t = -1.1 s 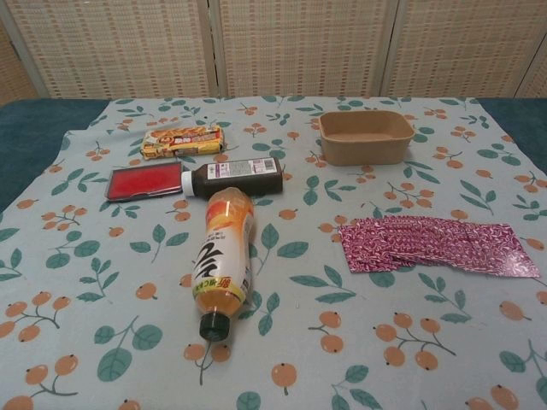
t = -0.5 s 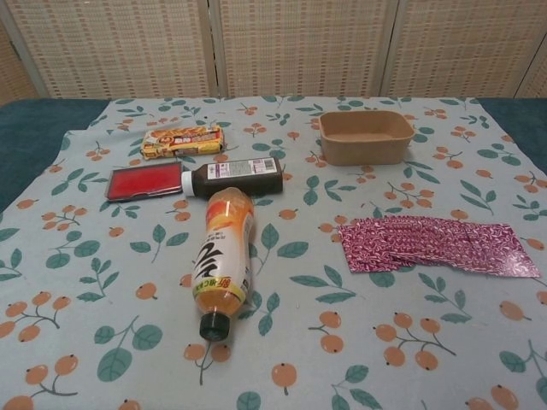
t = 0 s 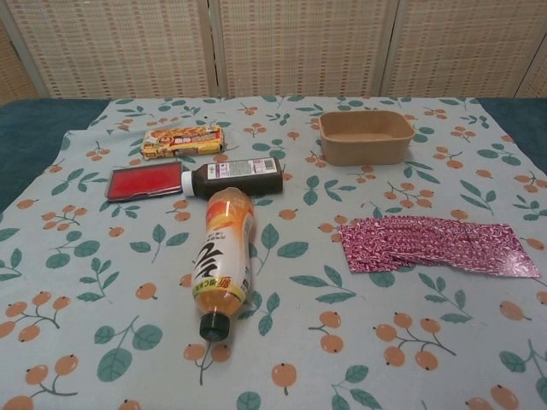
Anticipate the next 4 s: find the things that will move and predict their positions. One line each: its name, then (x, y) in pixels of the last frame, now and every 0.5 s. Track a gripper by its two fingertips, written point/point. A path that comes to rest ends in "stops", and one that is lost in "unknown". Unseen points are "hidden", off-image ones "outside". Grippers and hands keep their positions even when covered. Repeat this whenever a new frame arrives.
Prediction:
red patterned playing card: (496, 249) (496, 249) (496, 249) (496, 249) (496, 249) (496, 250) (497, 251) (528, 273) (545, 294)
gripper with orange fingertips: outside (503, 237)/(506, 239) (497, 237)/(500, 240) outside outside (533, 234)/(537, 237) (498, 250)/(502, 253) (512, 259)/(515, 261) outside

